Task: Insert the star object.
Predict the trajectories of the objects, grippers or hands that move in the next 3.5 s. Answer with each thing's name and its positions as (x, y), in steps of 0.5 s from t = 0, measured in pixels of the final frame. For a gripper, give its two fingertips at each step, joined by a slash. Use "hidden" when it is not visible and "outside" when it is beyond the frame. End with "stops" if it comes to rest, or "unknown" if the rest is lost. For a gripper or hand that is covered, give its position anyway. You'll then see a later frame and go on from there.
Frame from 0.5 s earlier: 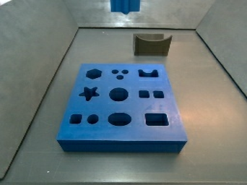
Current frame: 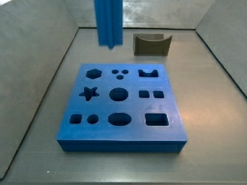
blue star-shaped peg: (109, 19) (98, 40) (87, 60) (85, 72) (81, 77) (87, 76) (87, 80) (88, 84)
robot gripper: outside outside (73, 47)/(93, 47) (73, 55)/(92, 55) (69, 60)/(90, 60) (75, 59)/(95, 59) (76, 64)/(95, 64) (77, 68)/(96, 69)

